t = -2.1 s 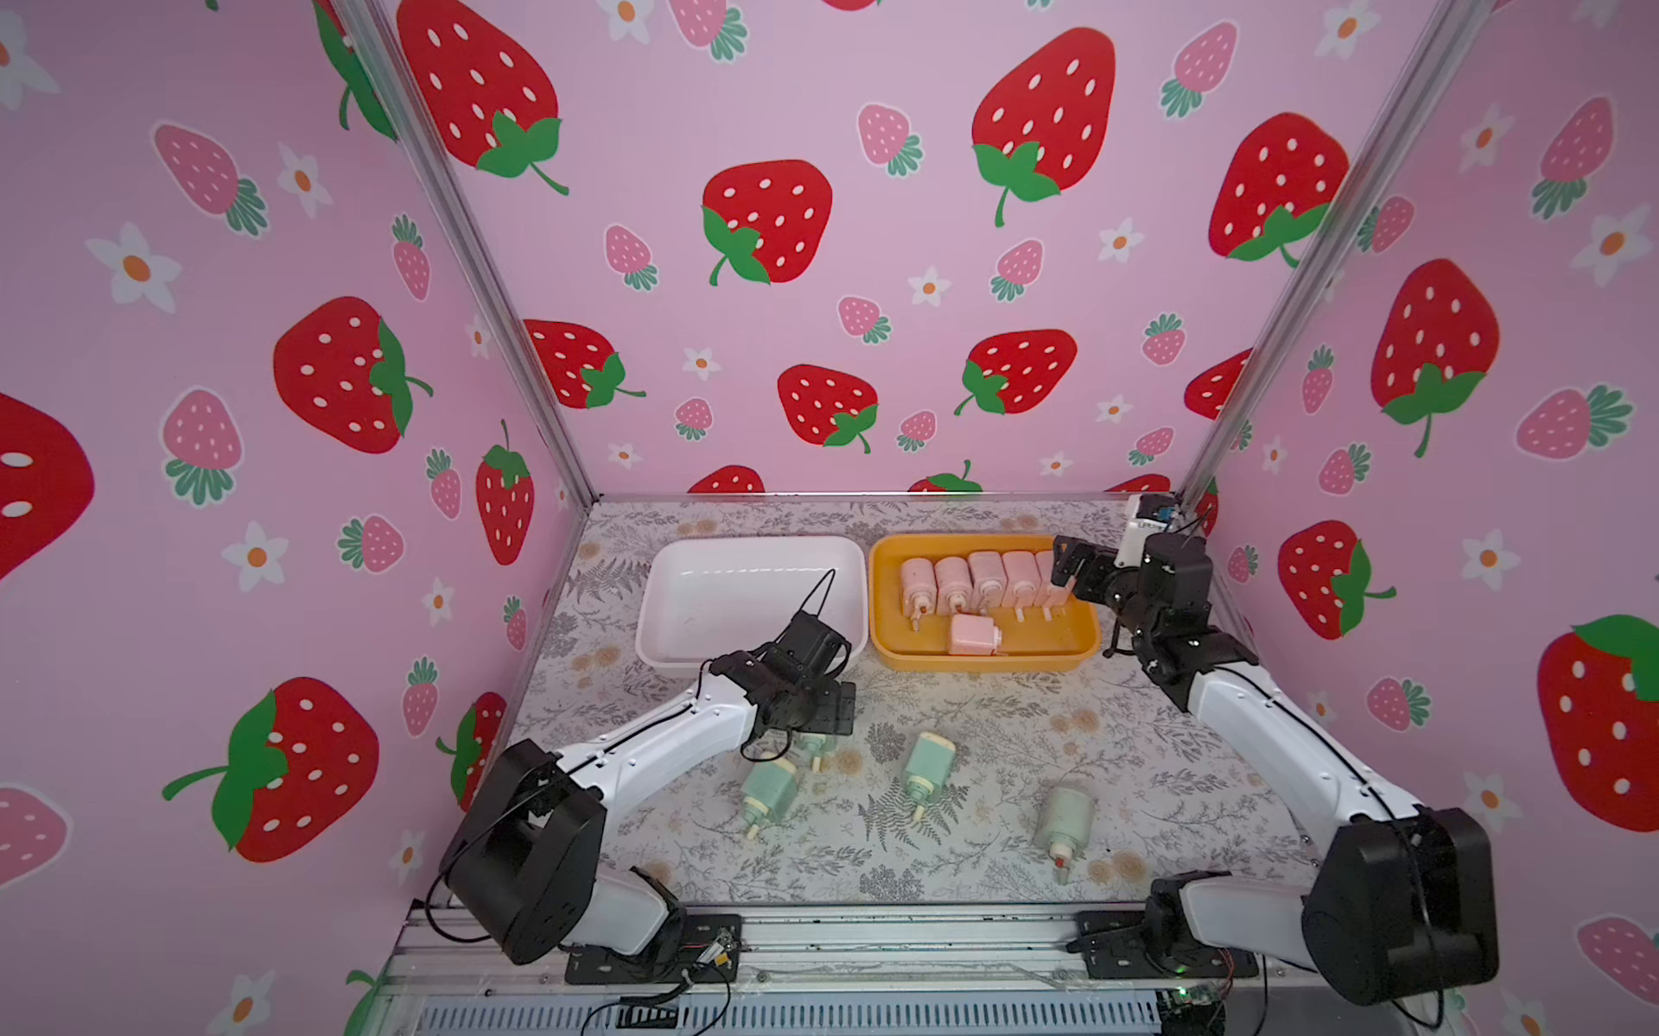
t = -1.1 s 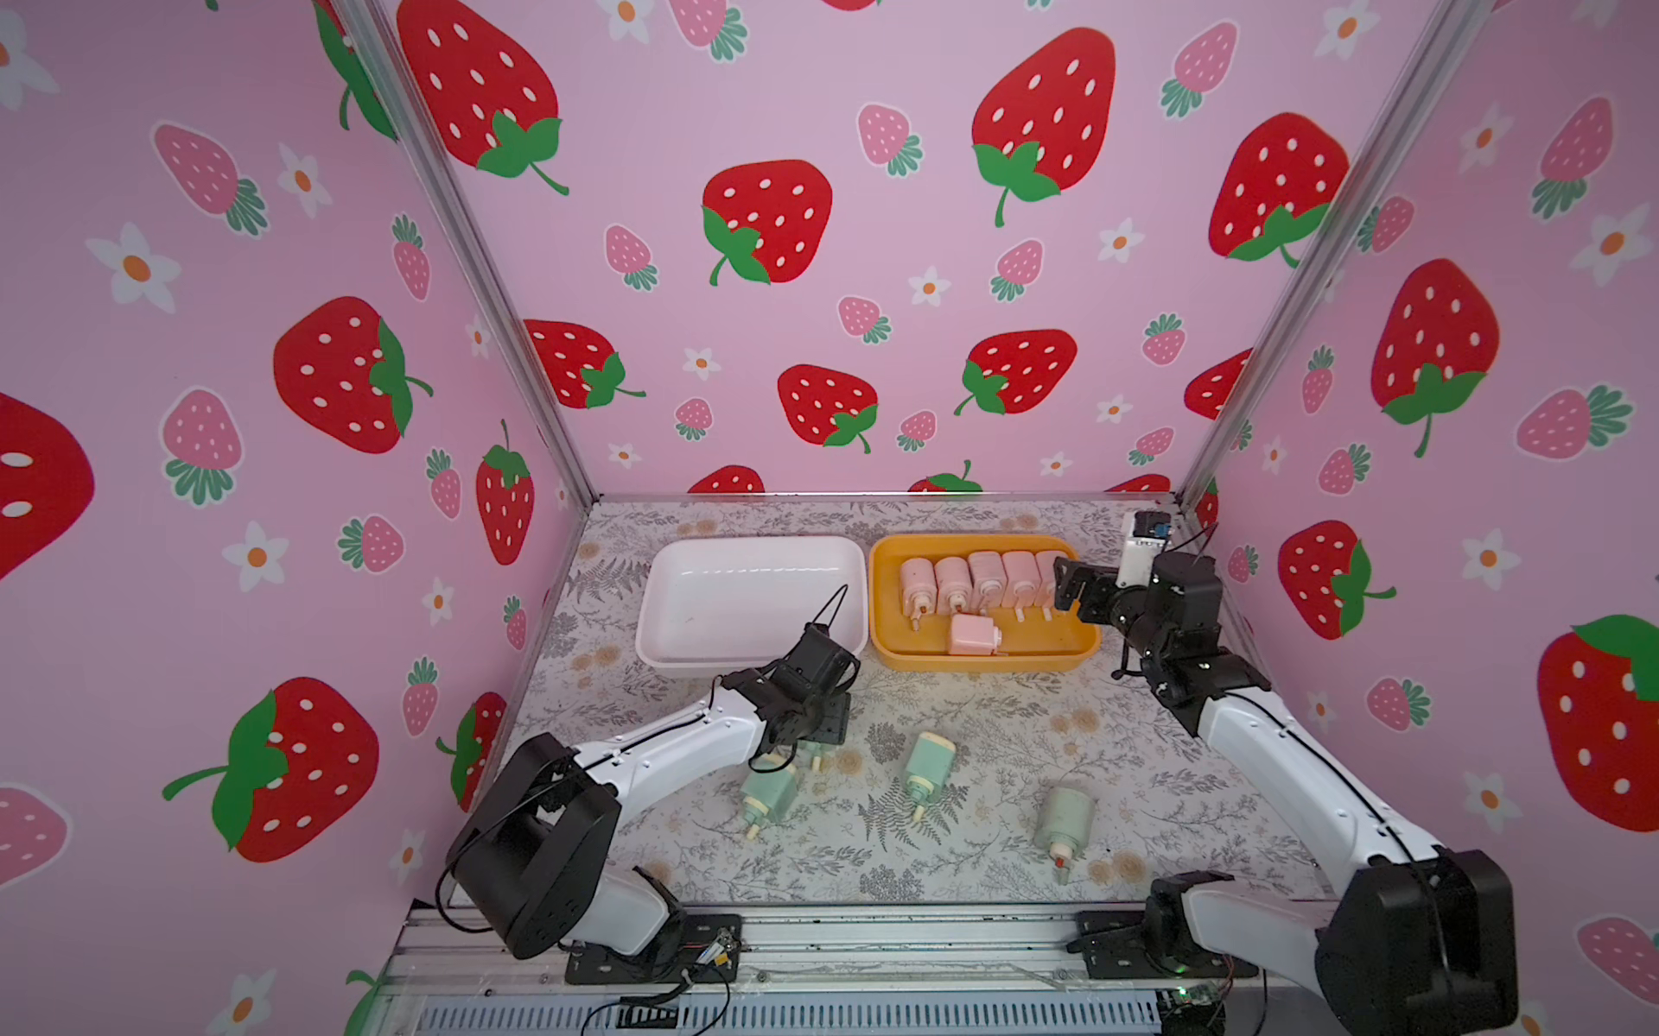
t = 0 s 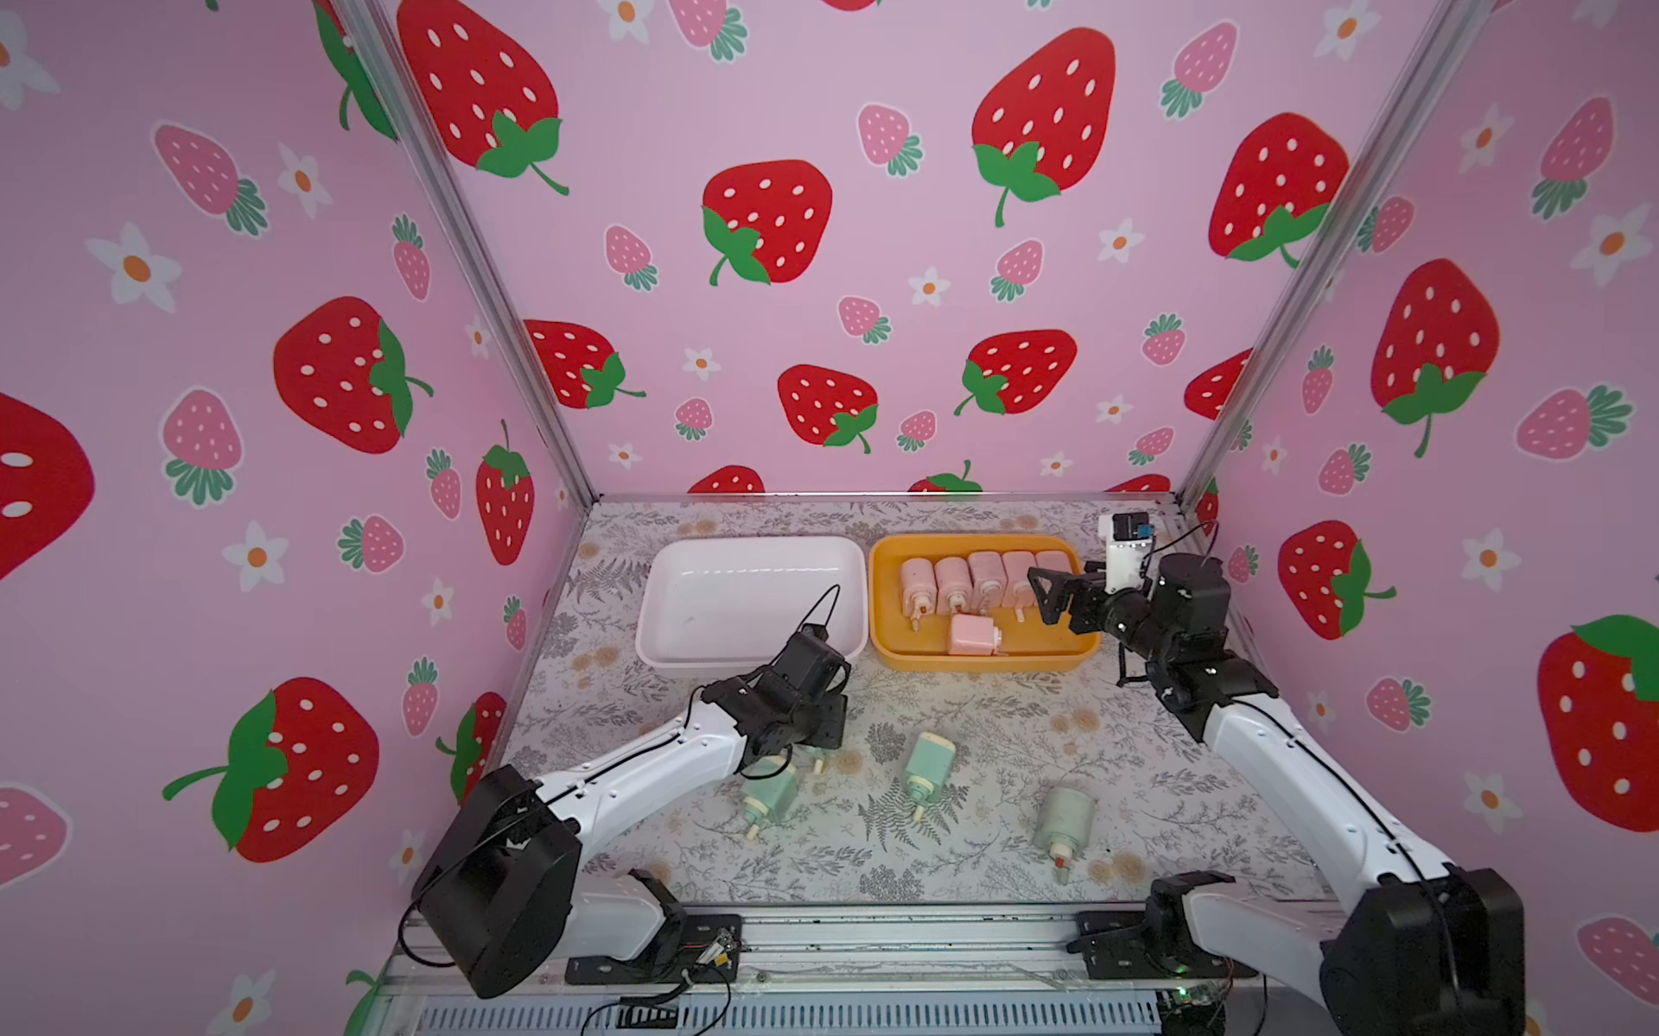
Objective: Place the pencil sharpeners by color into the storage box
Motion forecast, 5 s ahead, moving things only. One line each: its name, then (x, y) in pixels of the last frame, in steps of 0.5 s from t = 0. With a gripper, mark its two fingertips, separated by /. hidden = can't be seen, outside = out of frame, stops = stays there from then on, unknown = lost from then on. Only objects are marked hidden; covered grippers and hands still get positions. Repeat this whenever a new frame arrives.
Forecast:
green pencil sharpener: (814, 738) (814, 742) (814, 734) (811, 701) (807, 680) (803, 672) (796, 671) (796, 668) (803, 651) (816, 626) (822, 617)
robot's left gripper: (804, 712)/(840, 717) (801, 720)/(837, 726) (804, 709)/(841, 714) (797, 672)/(836, 671) (778, 661)/(814, 651) (771, 654)/(807, 642) (766, 653)/(801, 642) (768, 648)/(803, 639) (777, 631)/(813, 623) (797, 600)/(830, 592) (803, 598)/(835, 590)
robot's right gripper: (1028, 574)/(1081, 566) (999, 593)/(1044, 573) (969, 607)/(1005, 575) (909, 635)/(948, 593) (874, 625)/(923, 600) (843, 604)/(896, 590) (848, 612)/(888, 605) (862, 618)/(877, 616) (852, 620)/(890, 616) (848, 625)/(905, 617) (849, 624)/(906, 615)

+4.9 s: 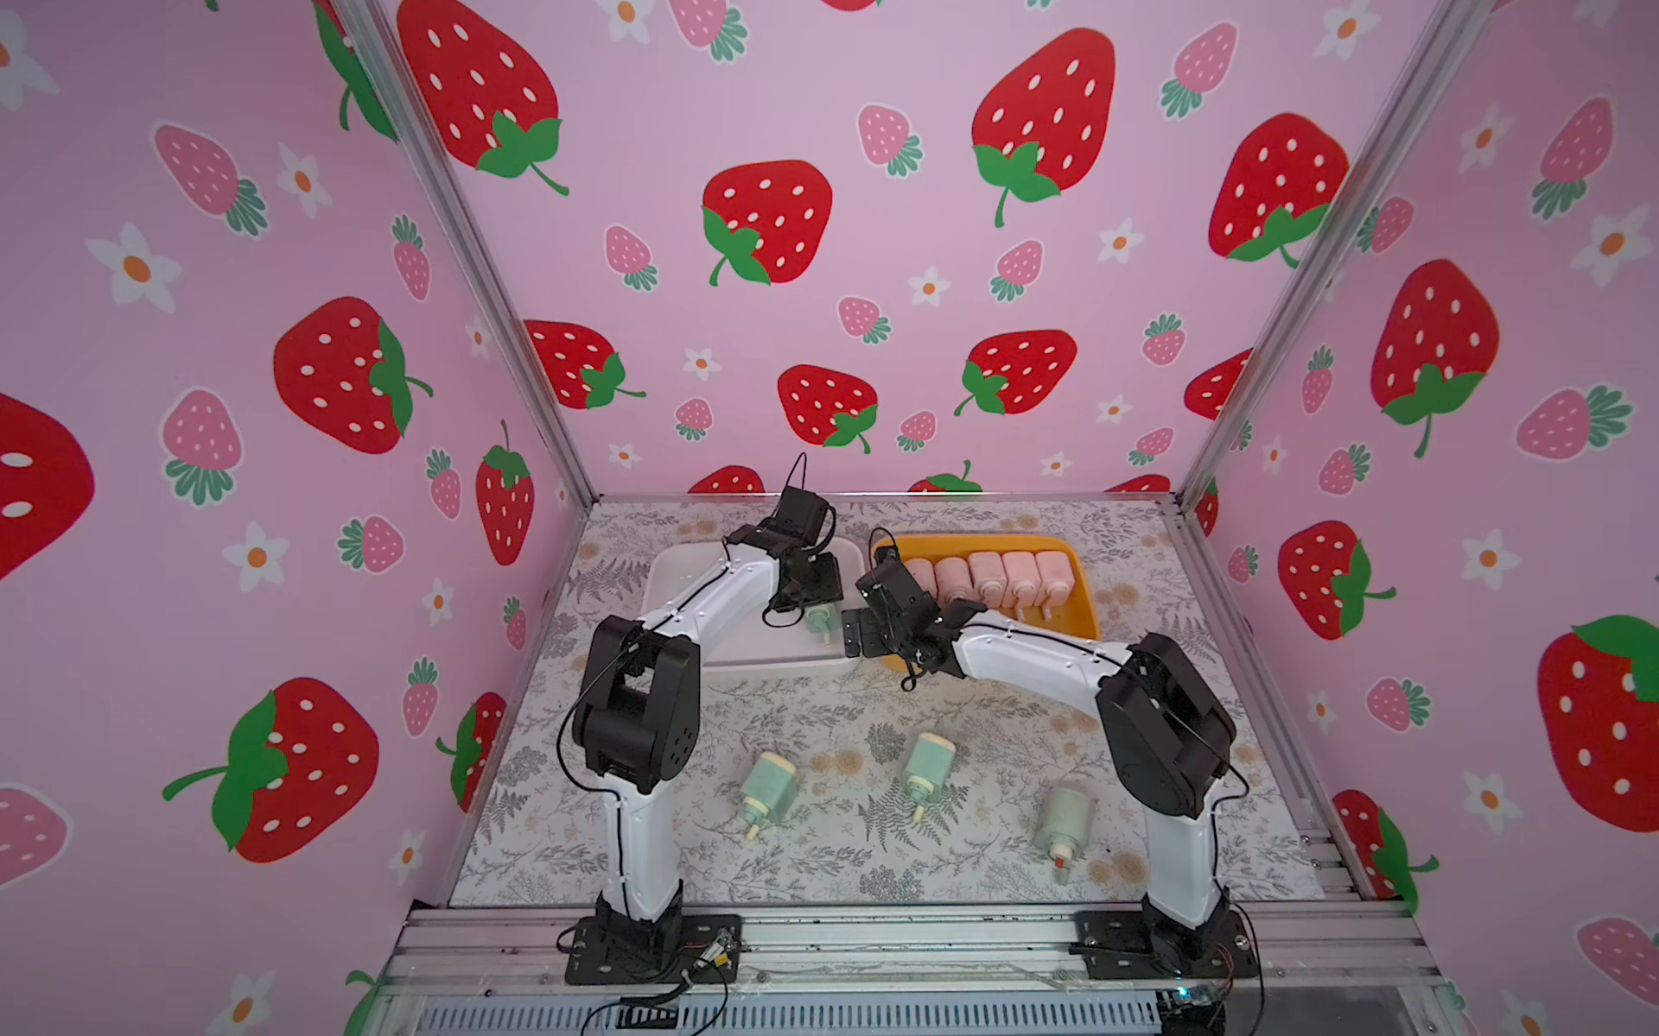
robot's left gripper: (803, 597)/(835, 589) (809, 604)/(840, 595) (815, 598)/(846, 590) (817, 601)/(849, 594) (814, 603)/(853, 595) (812, 599)/(854, 591) (810, 610)/(850, 604) (808, 608)/(848, 605) (795, 609)/(856, 604) (860, 707)/(913, 722) (884, 745)/(937, 787)
robot's right gripper: (849, 623)/(906, 615) (849, 627)/(906, 618) (850, 628)/(906, 619) (850, 630)/(907, 621) (850, 630)/(906, 621) (851, 632)/(907, 623) (851, 630)/(907, 621) (851, 618)/(908, 610) (884, 654)/(941, 638) (949, 742)/(1006, 723) (964, 753)/(1027, 742)

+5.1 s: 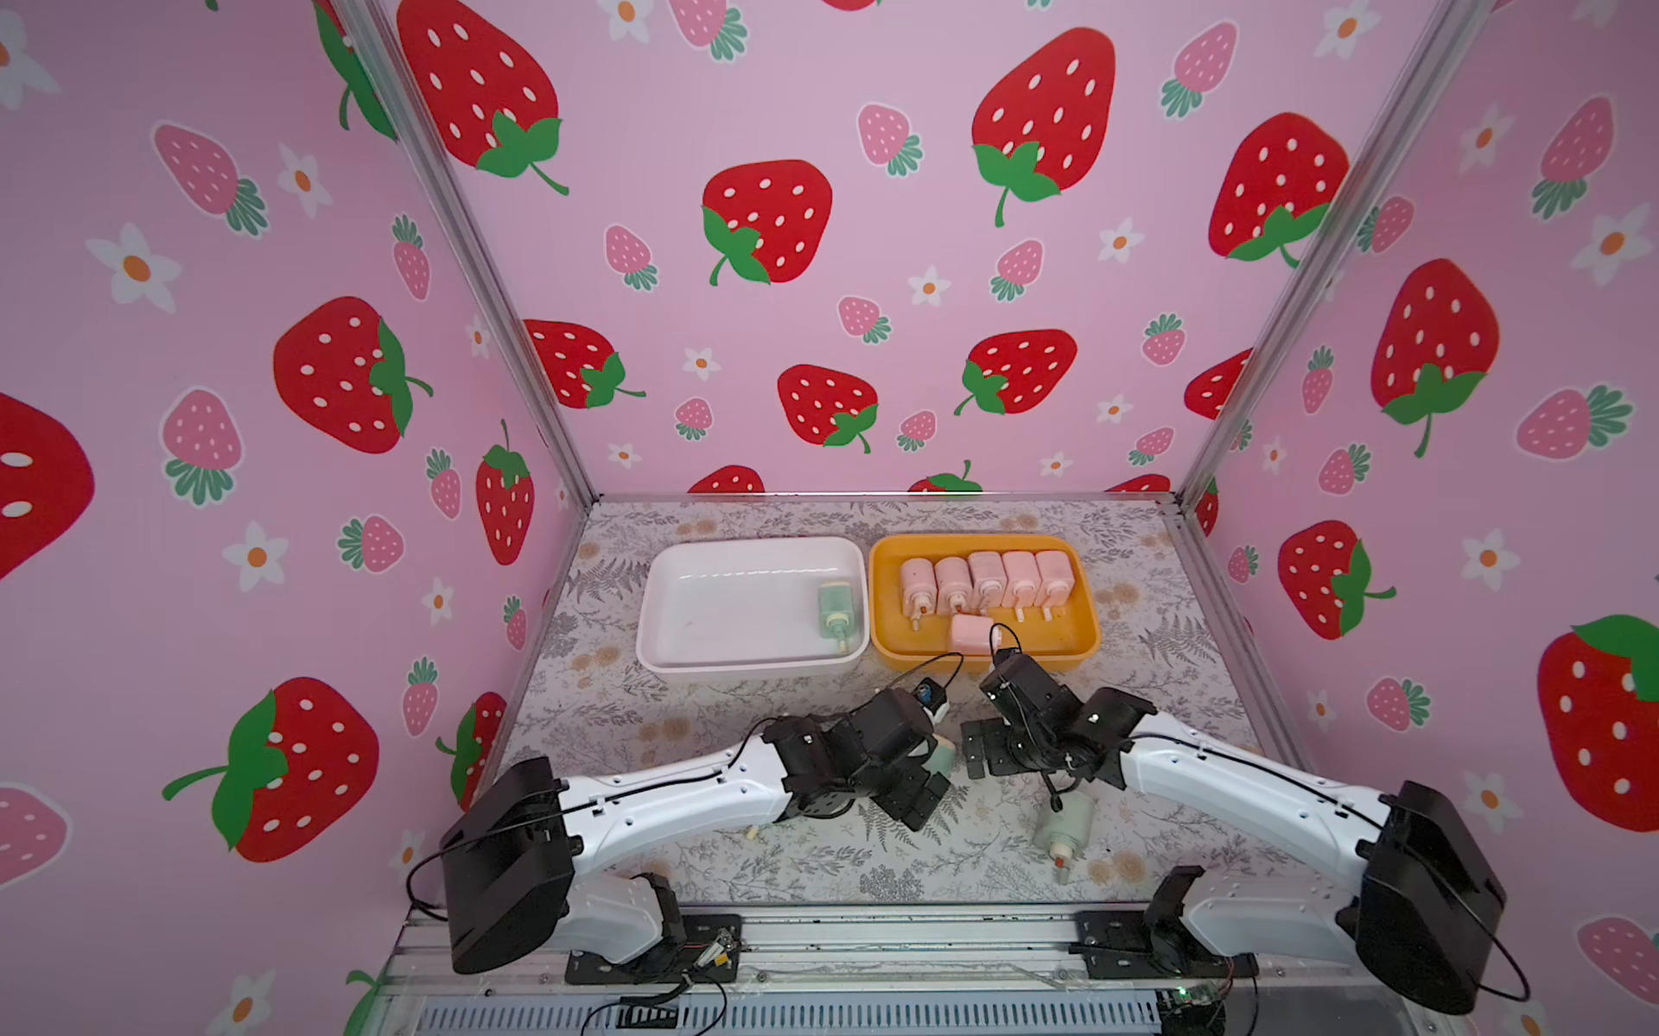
robot's left gripper: (887, 746)/(940, 790) (890, 747)/(943, 789) (891, 749)/(943, 788) (872, 744)/(923, 781) (883, 745)/(939, 781) (898, 734)/(950, 764) (901, 739)/(942, 761) (904, 744)/(940, 764) (901, 744)/(938, 763) (857, 694)/(896, 705) (797, 655)/(838, 657)
robot's right gripper: (966, 747)/(1029, 740) (957, 734)/(1021, 735) (955, 737)/(1017, 737) (967, 735)/(1031, 738) (970, 729)/(1034, 734) (975, 723)/(1040, 730) (978, 723)/(1043, 729) (978, 723)/(1044, 730) (974, 723)/(1039, 728) (939, 706)/(996, 697) (885, 663)/(934, 653)

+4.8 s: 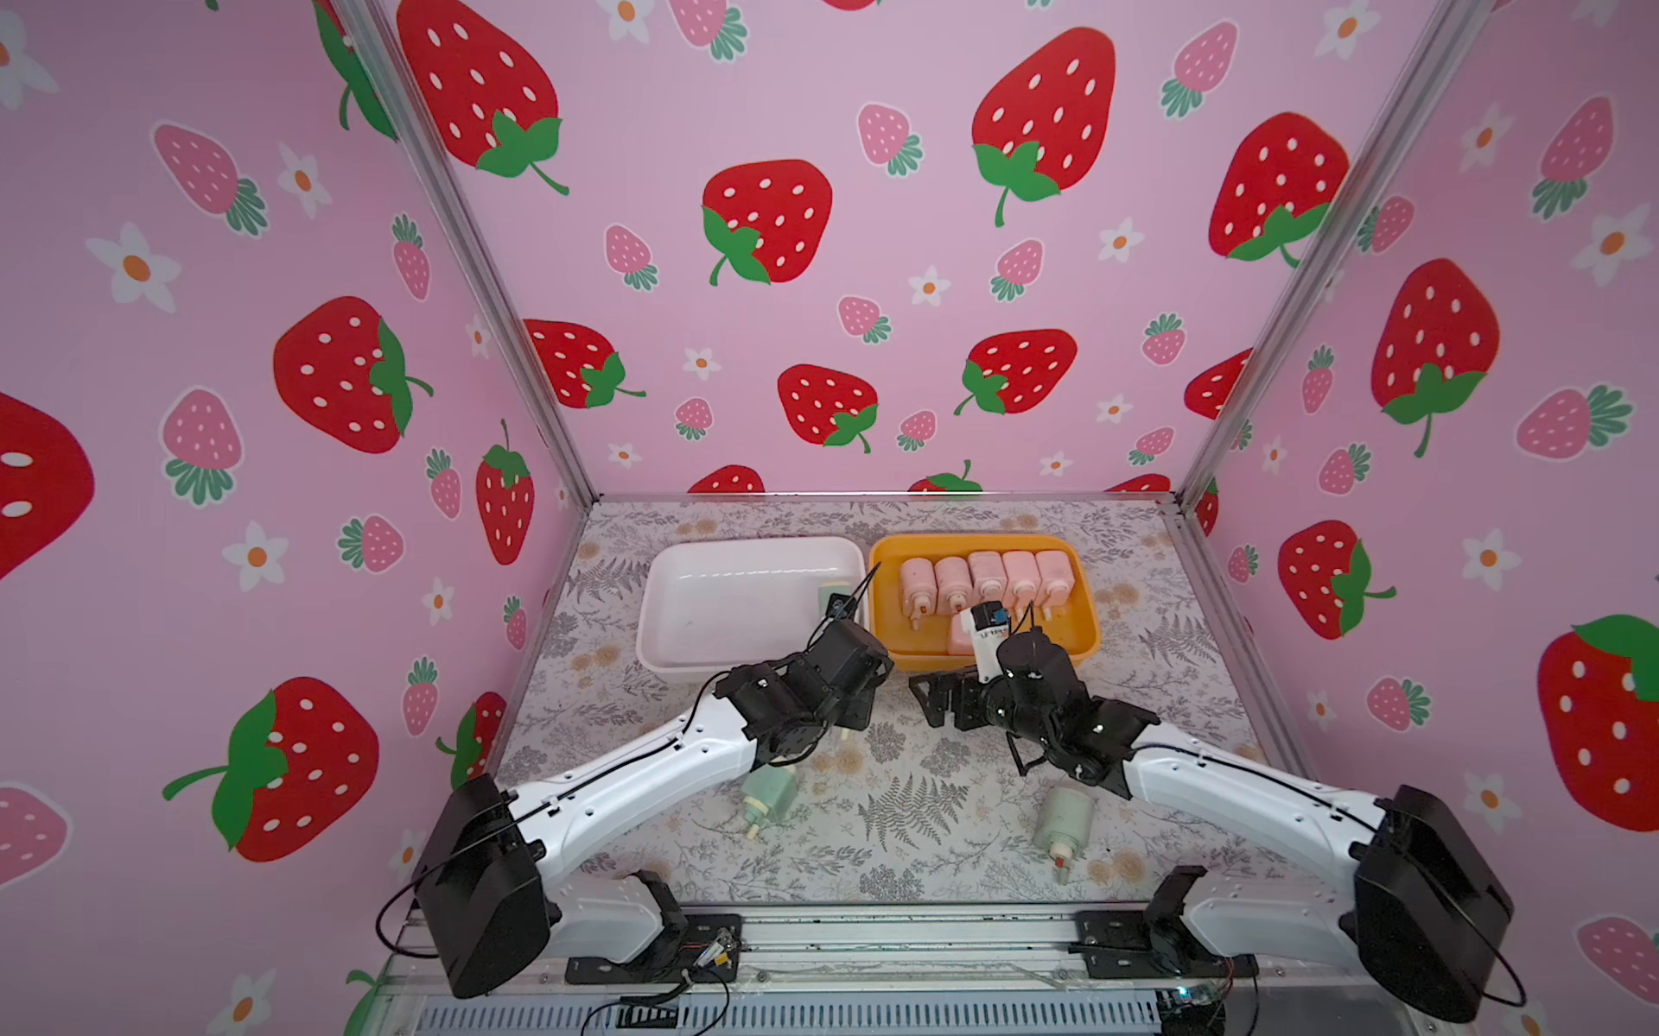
robot's left gripper: (820, 674)/(861, 681) (774, 624)/(814, 620) (759, 607)/(797, 602) (756, 600)/(791, 594) (765, 600)/(798, 592) (778, 600)/(810, 592) (777, 605)/(809, 598) (782, 608)/(815, 601) (780, 610)/(817, 603) (776, 598)/(820, 588) (781, 609)/(829, 584)
robot's right gripper: (909, 680)/(960, 669) (862, 630)/(912, 622) (859, 622)/(911, 616) (851, 618)/(901, 611) (844, 592)/(893, 594) (841, 601)/(889, 605) stops

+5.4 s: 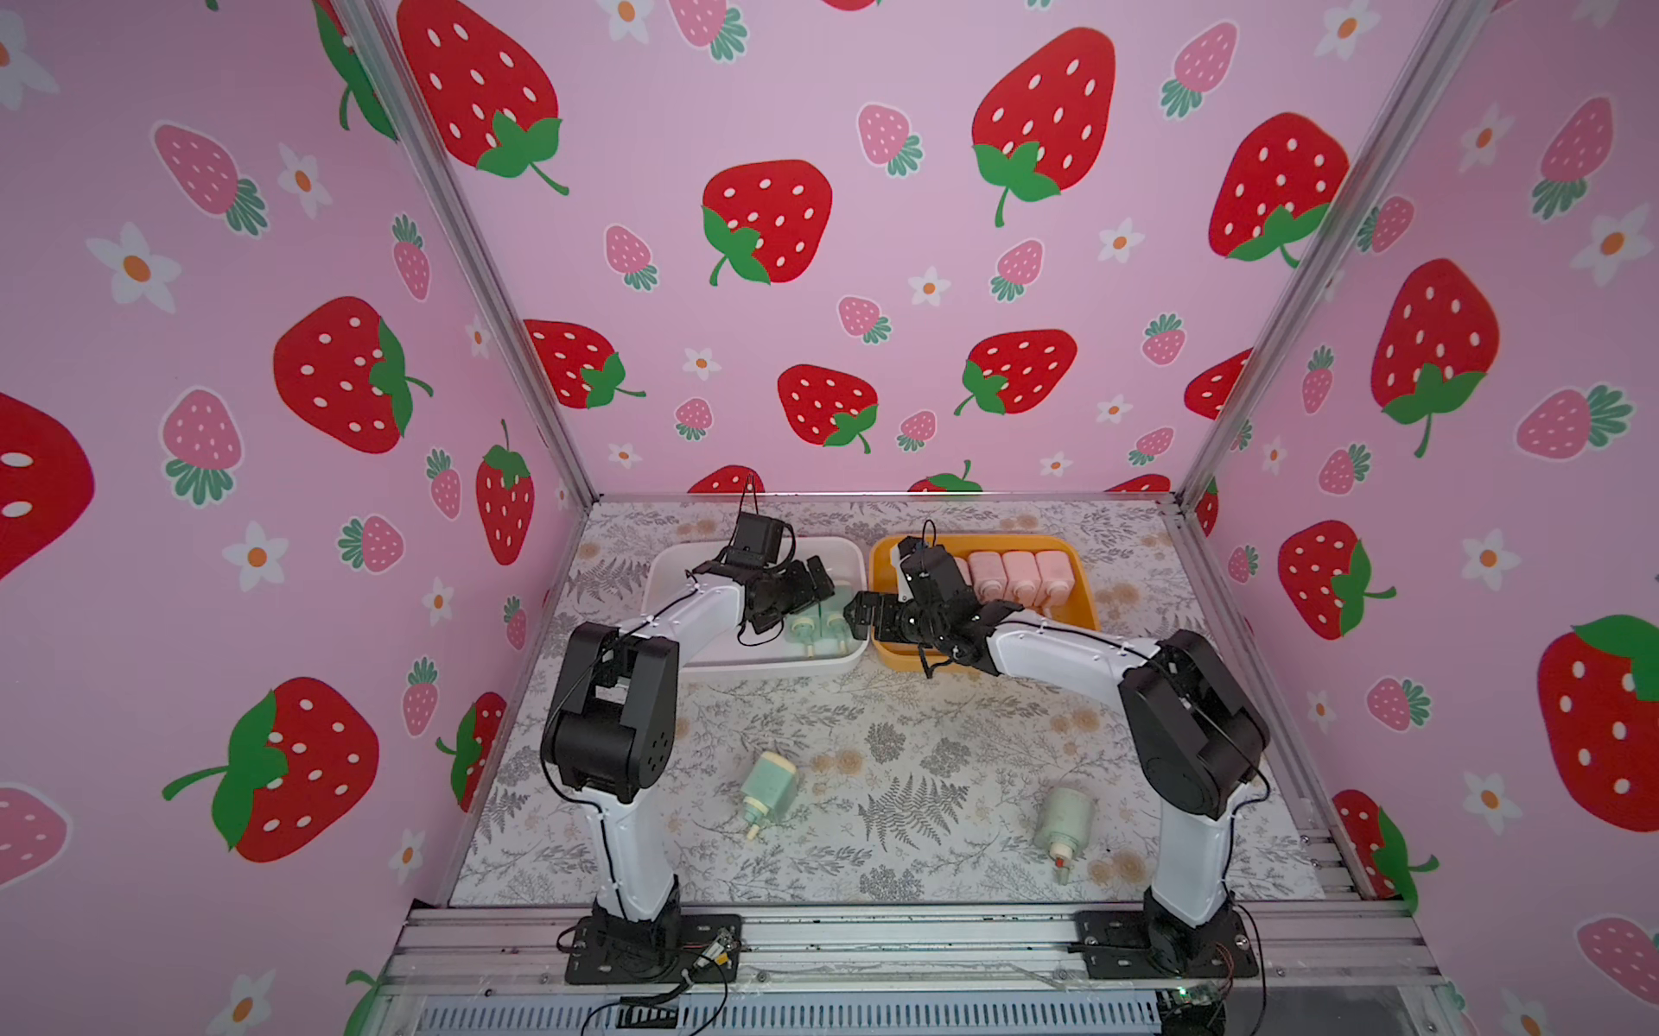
robot's left gripper: (786, 611)/(832, 584) (787, 611)/(833, 584) (787, 611)/(833, 586) (778, 595)/(828, 573) (749, 645)/(810, 629) (728, 746)/(795, 735) (738, 784)/(806, 777) (738, 785)/(806, 782) (750, 796)/(819, 793) (743, 790)/(808, 789) (750, 785)/(801, 785)
robot's right gripper: (844, 609)/(893, 614) (845, 609)/(894, 613) (844, 608)/(893, 612) (845, 615)/(893, 615) (838, 646)/(879, 617) (851, 649)/(891, 611) (852, 675)/(880, 625) (852, 681)/(878, 629) (852, 683)/(877, 631) (858, 710)/(874, 650) (859, 710)/(874, 649)

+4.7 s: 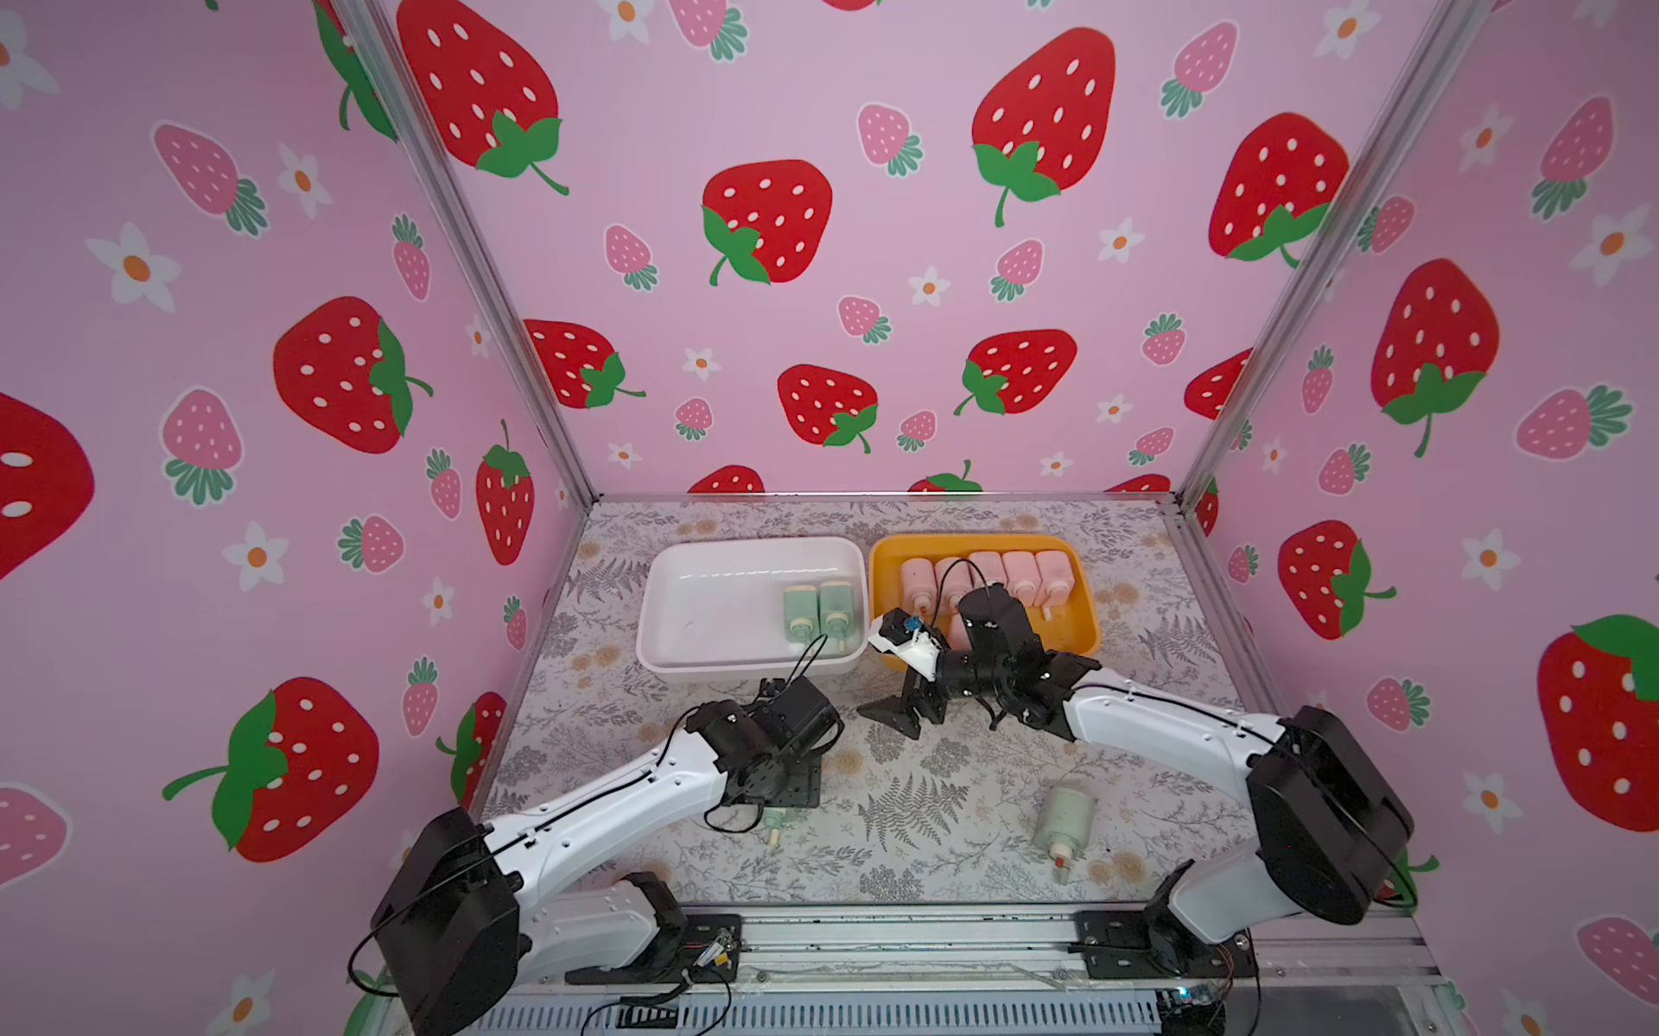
green pencil sharpener: (783, 800) (783, 800) (782, 797) (781, 794) (772, 771) (757, 726) (746, 664) (744, 629) (746, 618) stops
robot's left gripper: (746, 785)/(804, 785) (753, 784)/(799, 785) (758, 784)/(798, 786) (759, 783)/(799, 785) (750, 753)/(791, 751) (732, 712)/(772, 705) (717, 656)/(756, 644) (723, 622)/(759, 612) (726, 606)/(761, 600) (731, 605)/(764, 598) (740, 609)/(772, 601)
robot's right gripper: (859, 710)/(874, 650) (859, 711)/(873, 650) (859, 713)/(874, 652) (860, 718)/(874, 657) (860, 717)/(874, 658) (851, 690)/(873, 636) (850, 661)/(885, 622) stops

